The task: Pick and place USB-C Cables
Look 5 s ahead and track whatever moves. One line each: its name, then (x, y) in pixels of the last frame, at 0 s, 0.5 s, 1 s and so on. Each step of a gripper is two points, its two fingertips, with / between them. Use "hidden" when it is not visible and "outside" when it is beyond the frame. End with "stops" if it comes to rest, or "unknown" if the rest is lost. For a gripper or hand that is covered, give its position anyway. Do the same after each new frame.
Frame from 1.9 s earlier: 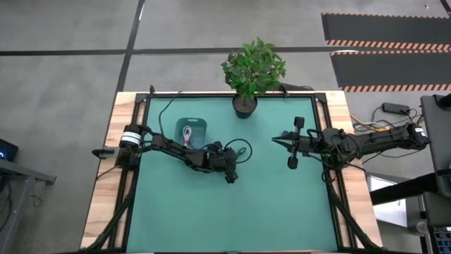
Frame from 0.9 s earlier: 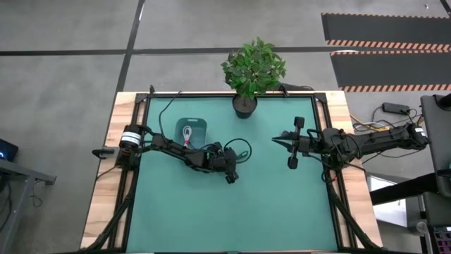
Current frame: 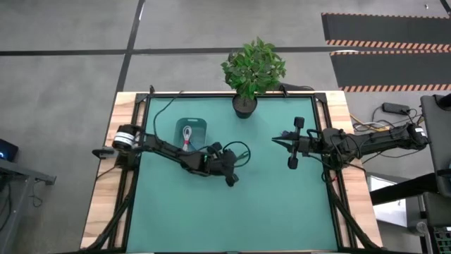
green coiled cable: (237, 159) (247, 155) (230, 144) (214, 133) (202, 127) (197, 128) (195, 134) (193, 143) stops
robot's left gripper: (236, 160)/(236, 161) (244, 156)/(244, 156) (226, 143)/(226, 143) (208, 130)/(209, 130) (202, 128)/(203, 128) (197, 131)/(197, 131) (193, 136)/(193, 137) (186, 143)/(187, 143) (188, 144)/(189, 144) (192, 138)/(193, 138) (193, 134)/(194, 134)

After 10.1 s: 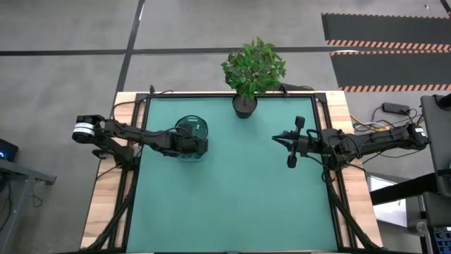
robot's left gripper: (197, 140)/(198, 140) (197, 140)/(198, 140) (196, 140)/(199, 141) (195, 140)/(200, 141) (202, 135)/(206, 138) (215, 133)/(217, 139) (214, 133)/(216, 139) (201, 129)/(203, 135) (193, 128)/(195, 134) stops
robot's right gripper: (272, 138)/(272, 138) (272, 138)/(272, 138) (272, 138)/(272, 138) (272, 138)/(272, 138) (272, 138)/(272, 138) (265, 137)/(265, 137) (271, 142)/(271, 142) (288, 136)/(288, 136) (289, 135)/(292, 132) (286, 136)/(291, 129) (286, 139)/(290, 133)

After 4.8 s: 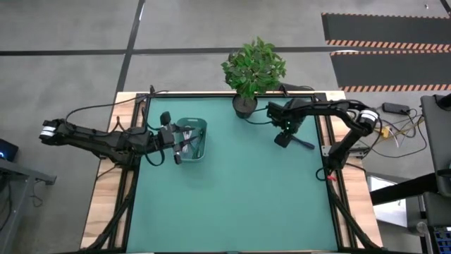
dark blue coiled cable: (299, 140) (299, 141) (277, 141) (255, 141) (235, 140) (221, 136) (210, 136) (206, 137) (205, 137) (204, 136) (203, 133)
robot's left gripper: (194, 128)/(195, 134) (193, 128)/(195, 134) (193, 128)/(195, 134) (194, 128)/(195, 134) (194, 128)/(195, 134) (193, 127)/(195, 134) (196, 131)/(198, 137) (201, 135)/(202, 142) (204, 135)/(205, 141) (205, 137)/(205, 138) (204, 136)/(204, 136)
robot's right gripper: (286, 138)/(290, 131) (287, 138)/(288, 135) (286, 136)/(286, 135) (259, 133)/(259, 132) (231, 136)/(231, 136) (218, 131)/(219, 130) (209, 133)/(209, 133) (207, 136)/(207, 136) (204, 135)/(204, 134) (204, 136)/(204, 134) (208, 138)/(207, 129)

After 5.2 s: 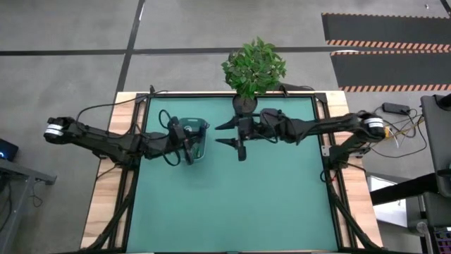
dark blue coiled cable: (202, 131) (199, 128) (199, 129) (198, 133) (195, 136) (192, 138) (192, 138) (192, 139) stops
robot's left gripper: (202, 133)/(202, 134) (199, 134)/(200, 134) (194, 136)/(195, 136) (196, 137)/(196, 137) (194, 135)/(194, 135) (191, 137)/(192, 137) (190, 137)/(191, 137) (190, 140)/(191, 140) (191, 142)/(192, 142) stops
robot's right gripper: (215, 138)/(215, 128) (241, 142)/(241, 134) (254, 144)/(254, 137) (267, 143)/(266, 137) (272, 143)/(272, 137) stops

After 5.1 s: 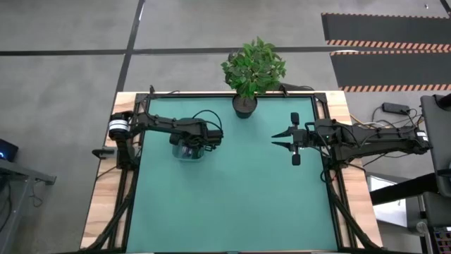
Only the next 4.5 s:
robot's left gripper: (192, 143)/(194, 144) (191, 143)/(195, 144) (191, 142)/(197, 145) (194, 141)/(200, 146) (202, 149)/(204, 154) (190, 151)/(190, 151) (181, 149)/(181, 149) (176, 149)/(176, 149) (176, 154)/(176, 154) (176, 156)/(176, 156)
robot's right gripper: (272, 142)/(272, 138) (272, 142)/(272, 138) (272, 142)/(272, 138) (272, 142)/(272, 138) (270, 143)/(270, 139) (273, 147)/(273, 145) (283, 146)/(283, 146) (288, 147)/(288, 147) (285, 150)/(285, 150) (284, 144)/(284, 144)

